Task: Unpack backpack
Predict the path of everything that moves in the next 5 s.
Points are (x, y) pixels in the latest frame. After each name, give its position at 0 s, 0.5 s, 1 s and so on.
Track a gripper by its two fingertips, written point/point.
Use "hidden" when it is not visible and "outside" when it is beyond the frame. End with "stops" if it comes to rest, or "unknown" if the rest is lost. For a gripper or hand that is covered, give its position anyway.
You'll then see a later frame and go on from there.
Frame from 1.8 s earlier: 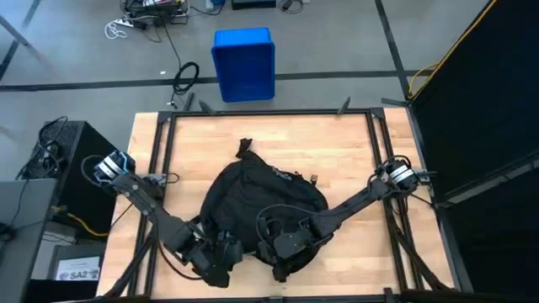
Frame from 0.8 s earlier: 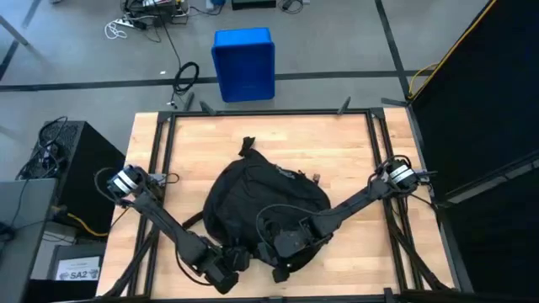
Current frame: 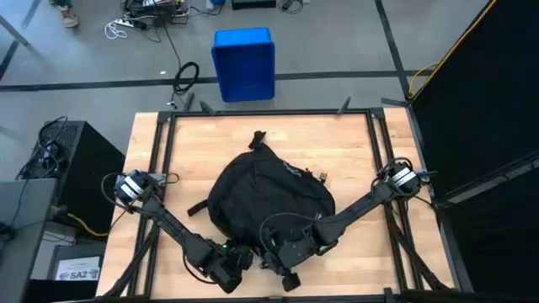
black backpack: (269, 201) (260, 196) (252, 193) (253, 192) (254, 191) (255, 191) (255, 192) (254, 194) (254, 198) stops
left gripper: (252, 244)/(249, 242) (246, 240)/(244, 238) (242, 236)/(240, 235) (246, 236)/(243, 234) (250, 235)/(247, 233) (251, 235)/(248, 234) (251, 236)/(248, 234) (250, 238)/(247, 236) (253, 244)/(247, 241) (270, 265)/(263, 248) (287, 245)/(274, 231)
right gripper: (255, 257)/(256, 254) (264, 253)/(265, 251) (271, 251)/(273, 248) (271, 251)/(273, 246) (271, 252)/(274, 243) (281, 246)/(284, 236) (297, 237)/(301, 226) (313, 226)/(317, 217) (316, 221)/(318, 218) (314, 222)/(315, 220) (312, 223)/(314, 220)

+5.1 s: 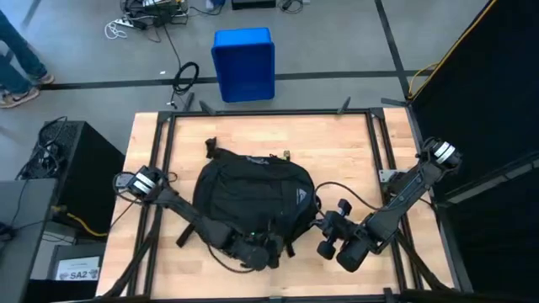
black backpack: (254, 200) (255, 200) (243, 204) (241, 213) (244, 215) (237, 200) (244, 191) (256, 184) (266, 179) stops
left gripper: (291, 238)/(275, 226) (286, 227)/(275, 219) (270, 230)/(267, 227) (270, 238)/(267, 236) (277, 256)/(274, 253) (265, 237)/(261, 234) (257, 224)/(254, 222) (252, 215)/(249, 213) (252, 212)/(247, 208) (269, 234)/(258, 224) (283, 238)/(269, 226)
right gripper: (312, 223)/(313, 221) (310, 223)/(312, 221) (308, 225)/(310, 222) (302, 223)/(304, 221) (303, 225)/(305, 223) (302, 226)/(304, 223) (301, 230)/(302, 227) (299, 235)/(300, 232) (297, 238)/(297, 235) (293, 232)/(294, 230) (289, 227)/(290, 225)

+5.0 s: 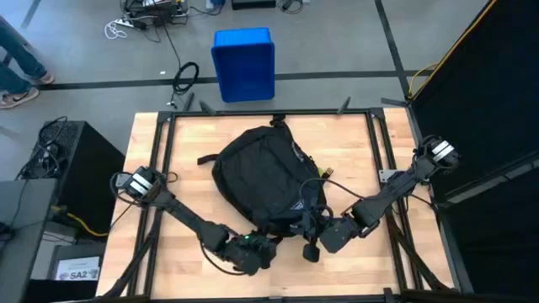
black backpack: (268, 180) (267, 178) (258, 186) (253, 185) (248, 184) (244, 183) (244, 183) (240, 181) (237, 172) (233, 163) (235, 166)
left gripper: (283, 238)/(269, 226) (273, 226)/(269, 224) (238, 230)/(235, 228) (230, 227)/(226, 225) (221, 224)/(218, 221) (215, 222)/(211, 219) (228, 230)/(217, 223) (259, 242)/(243, 235) (260, 226)/(246, 220) (260, 210)/(249, 205) (261, 209)/(254, 205)
right gripper: (289, 227)/(290, 225) (287, 226)/(288, 224) (298, 233)/(299, 231) (293, 225)/(293, 222) (287, 218)/(288, 214) (282, 210)/(282, 207) (278, 207)/(279, 202) (274, 206)/(275, 200) (271, 212)/(272, 206) (268, 218)/(269, 211) (267, 216)/(269, 206)

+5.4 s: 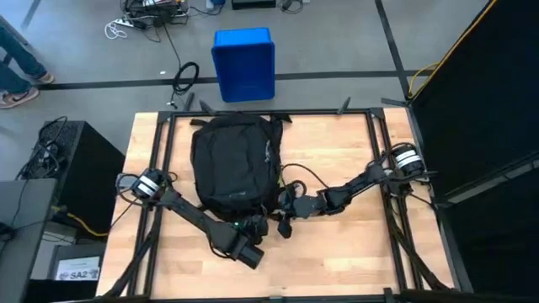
black backpack: (236, 167) (236, 171) (236, 174) (236, 176) (236, 176) (237, 176) (237, 176) (237, 176) (237, 177) stops
left gripper: (261, 209)/(257, 206) (250, 214)/(246, 212) (239, 219)/(235, 217) (230, 223)/(226, 222) (228, 226)/(223, 224) (227, 228)/(221, 227) (233, 226)/(219, 223) (242, 219)/(224, 215) (249, 208)/(232, 203) (247, 208)/(237, 204) (248, 209)/(244, 207)
right gripper: (266, 215)/(269, 202) (273, 210)/(275, 201) (280, 205)/(281, 199) (284, 203)/(285, 199) (277, 210)/(278, 205) (270, 218)/(271, 211) (267, 222)/(269, 214) (267, 222)/(269, 214) (267, 223)/(269, 214) (268, 231)/(267, 217) (259, 236)/(259, 219)

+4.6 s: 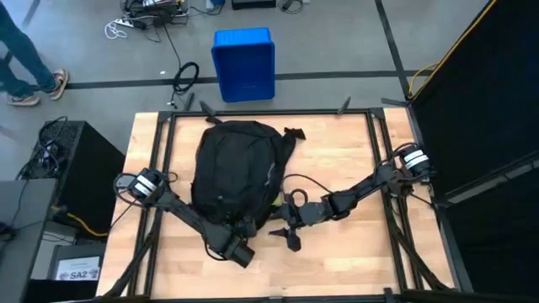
black backpack: (238, 178) (242, 178) (243, 178) (242, 181) (238, 192) (231, 193) stops
left gripper: (247, 208)/(238, 205) (248, 209)/(245, 207) (250, 209)/(247, 207) (247, 212)/(243, 211) (236, 221)/(233, 219) (222, 222)/(219, 220) (217, 225)/(213, 223) (217, 225)/(213, 223) (220, 223)/(217, 221) (222, 225)/(219, 223) (224, 227)/(221, 226)
right gripper: (268, 233)/(267, 218) (257, 237)/(257, 220) (257, 233)/(257, 222) (265, 225)/(265, 219) (276, 219)/(276, 215) (284, 213)/(285, 210) (296, 204)/(297, 201) (290, 205)/(291, 201) (271, 212)/(273, 206) (270, 215)/(272, 210) (272, 218)/(274, 212)

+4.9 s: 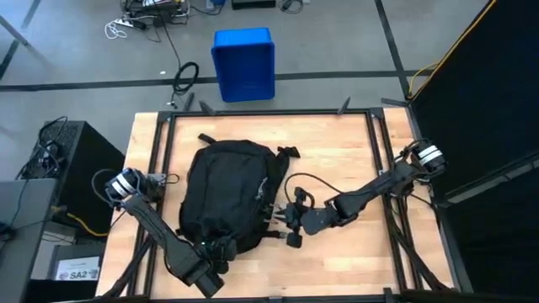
black backpack: (228, 196) (229, 196) (229, 197) (229, 197) (229, 197) (230, 197) (231, 199) (229, 204) (226, 209) stops
left gripper: (224, 227)/(221, 226) (224, 227)/(221, 226) (225, 227)/(221, 226) (225, 227)/(221, 226) (225, 227)/(221, 226) (226, 228)/(222, 226) (226, 231)/(223, 229) (222, 237)/(219, 235) (217, 244)/(213, 243) (219, 242)/(215, 240) (220, 241)/(216, 239)
right gripper: (272, 218)/(274, 212) (272, 218)/(274, 211) (273, 219)/(275, 210) (273, 222)/(275, 212) (271, 231)/(274, 217) (270, 231)/(273, 217) (270, 224)/(272, 217) (274, 217)/(275, 213) (279, 214)/(280, 209) (271, 226)/(273, 216) (267, 229)/(270, 220)

